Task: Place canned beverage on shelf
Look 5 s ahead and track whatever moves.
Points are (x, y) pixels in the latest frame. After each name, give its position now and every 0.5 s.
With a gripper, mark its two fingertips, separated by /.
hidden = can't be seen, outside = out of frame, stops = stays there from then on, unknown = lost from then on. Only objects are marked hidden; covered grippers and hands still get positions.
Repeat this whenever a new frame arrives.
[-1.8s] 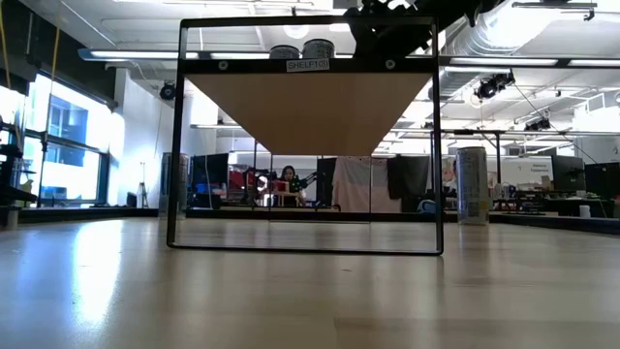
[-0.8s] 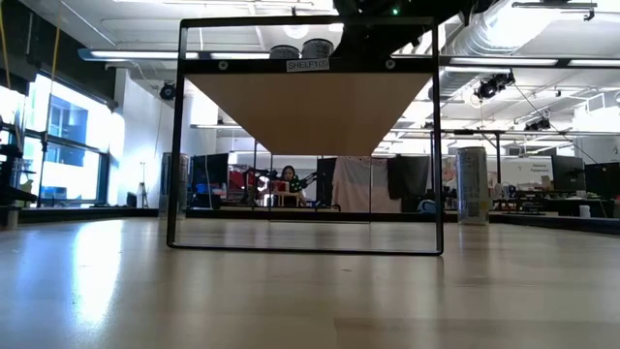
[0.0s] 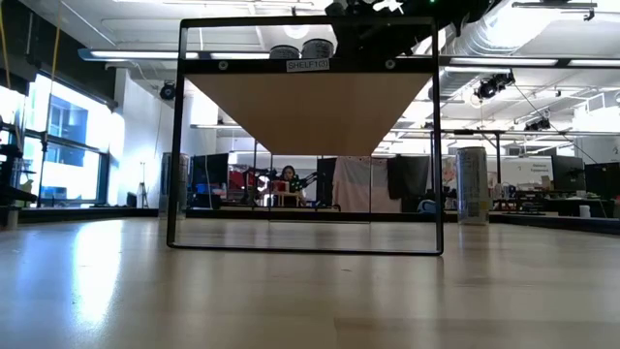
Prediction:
robot's left gripper: outside outside outside outside outside outside outside outside (188, 59)/(209, 45) (168, 134)/(196, 130) (166, 157)/(195, 150)
robot's right gripper: (315, 85)/(315, 85) (317, 86)/(317, 86) (317, 86)/(317, 86) (330, 37)/(330, 37) outside outside outside (357, 1)/(357, 1) (358, 9)/(358, 10) (366, 37)/(366, 37) (373, 50)/(373, 50)

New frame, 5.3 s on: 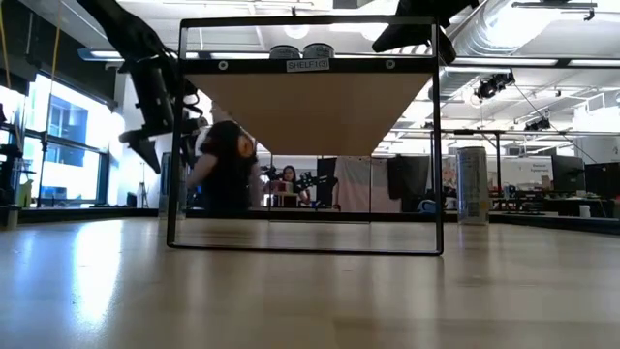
tall silver and blue can: (173, 185) (173, 185) (171, 181) (162, 88) (158, 4) hidden hidden hidden (306, 0) (279, 20) (280, 36)
robot's left gripper: (158, 170)/(188, 165) (162, 174)/(190, 170) (166, 170)/(181, 167) (164, 94)/(177, 82) outside outside outside outside outside (266, 3)/outside (287, 40)/(295, 20)
robot's right gripper: (373, 50)/(373, 50) (373, 50)/(373, 50) (373, 49)/(373, 50) (359, 21)/(359, 21) outside outside outside outside outside outside outside/(355, 22)

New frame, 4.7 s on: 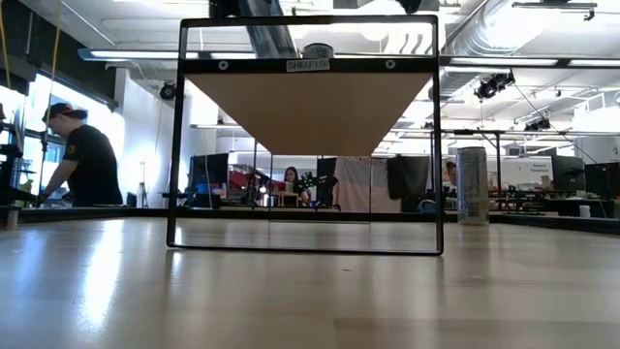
tall silver and blue can: (268, 28) (288, 42) (286, 45) stops
robot's left gripper: (266, 26)/(272, 4) (290, 52)/(297, 34) (292, 57)/(299, 39) (288, 60)/(294, 44) (289, 60)/(293, 44) (289, 60)/(294, 42) (275, 34)/(279, 10) outside (221, 24)/outside outside outside
robot's right gripper: outside (345, 9)/(346, 42) (312, 41)/(321, 69) (321, 63)/(322, 66) (318, 58)/(318, 59) (318, 58)/(318, 58) (318, 59)/(318, 59) (327, 43)/(327, 43) outside outside outside/(338, 26)

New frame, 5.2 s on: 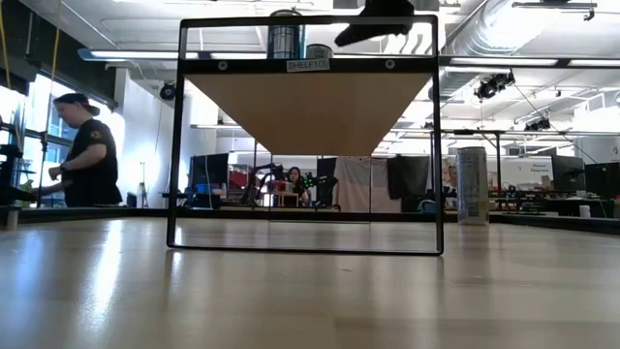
tall silver and blue can: (286, 47) (286, 47) (286, 47) (286, 47) (288, 47) (296, 46) (325, 44) (336, 42) (343, 35) (345, 30) (330, 35)
robot's left gripper: outside (214, 4)/outside (214, 3)/outside (214, 3)/outside (214, 3)/outside (214, 3)/outside (214, 3)/outside (214, 3)/outside (214, 3)/outside (214, 3)/outside (230, 8)/outside
robot's right gripper: outside/(335, 42) (295, 6)/(338, 39) (260, 20)/(312, 33) (269, 32)/(323, 48) (269, 46)/(320, 61) (280, 58)/(311, 66) (312, 60)/(339, 62) (323, 53)/(345, 56) (333, 38)/(351, 44) outside/(350, 15) (315, 8)/(317, 30)

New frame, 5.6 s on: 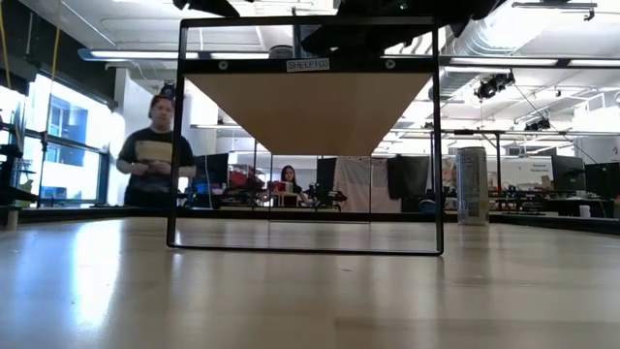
tall silver and blue can: (312, 43) (314, 47) (316, 51) (316, 52) (316, 52) (316, 52) (316, 52) (316, 52) (316, 52) (319, 52) (327, 50)
robot's left gripper: (239, 18)/(252, 3) (239, 17)/(252, 2) (239, 17)/(252, 2) (239, 17)/(252, 2) (238, 18)/(251, 3) (224, 36)/(228, 31) stops
robot's right gripper: (303, 46)/(308, 64) (305, 50)/(310, 68) (309, 58)/(319, 81) (378, 36)/(384, 77) (420, 15)/(433, 79) (372, 1)/(421, 53) (288, 36)/(352, 62) (289, 43)/(343, 60) (293, 60)/(344, 73) (299, 64)/(341, 74) (309, 67)/(339, 70)

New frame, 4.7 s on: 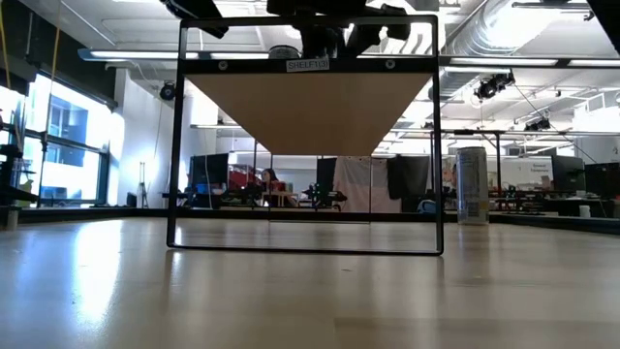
tall silver and blue can: (320, 52) (334, 48) (373, 44) (380, 35) (352, 39) (328, 46) (327, 55) stops
robot's left gripper: (222, 37)/(227, 32) (222, 37)/(226, 32) (222, 37)/(226, 32) (222, 37)/(226, 32) (229, 30)/(235, 24) (241, 14)/(248, 7) stops
robot's right gripper: (310, 67)/(338, 73) (315, 64)/(345, 65) (347, 55)/(370, 51) (366, 42)/(385, 53) outside/(336, 19) (308, 43)/(314, 62) (302, 52)/(309, 69) (307, 62)/(316, 78) (307, 62)/(316, 78) (307, 59)/(318, 82) (308, 62)/(321, 86)

